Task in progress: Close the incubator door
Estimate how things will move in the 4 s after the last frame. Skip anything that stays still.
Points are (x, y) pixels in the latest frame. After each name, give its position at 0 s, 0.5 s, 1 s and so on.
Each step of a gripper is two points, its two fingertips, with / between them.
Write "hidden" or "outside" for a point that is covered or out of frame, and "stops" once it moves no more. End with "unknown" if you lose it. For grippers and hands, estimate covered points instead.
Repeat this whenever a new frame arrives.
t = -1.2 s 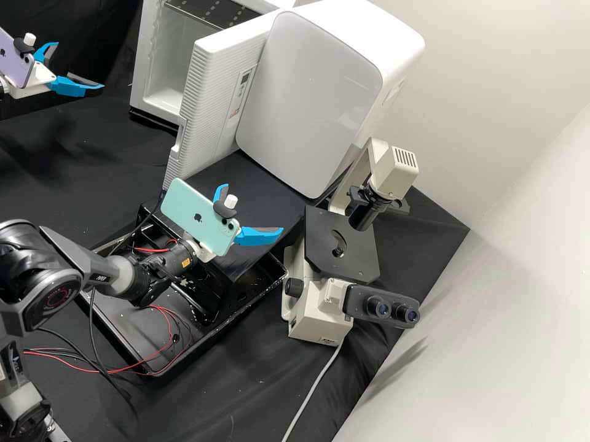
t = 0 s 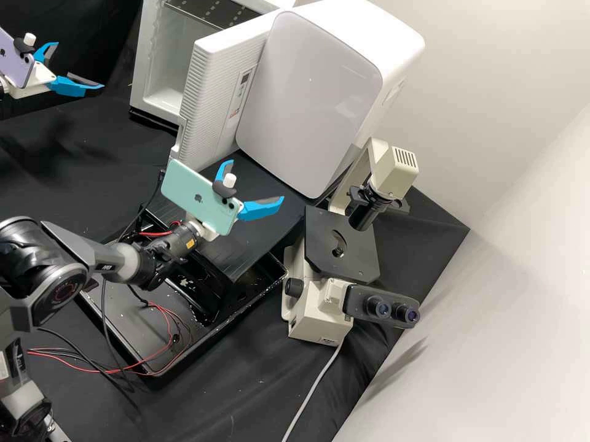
white ribbed incubator door: (221, 98) (221, 98) (221, 98) (220, 97) (214, 95) (207, 88) (197, 75) stops
right gripper: (233, 160)/(284, 197) (240, 124)/(280, 150) (247, 87)/(277, 104) (251, 57)/(270, 65) (243, 53)/(254, 57) (230, 37)/(237, 40) (202, 14)/(209, 18) (202, 20)/(210, 23) (197, 40)/(204, 42)

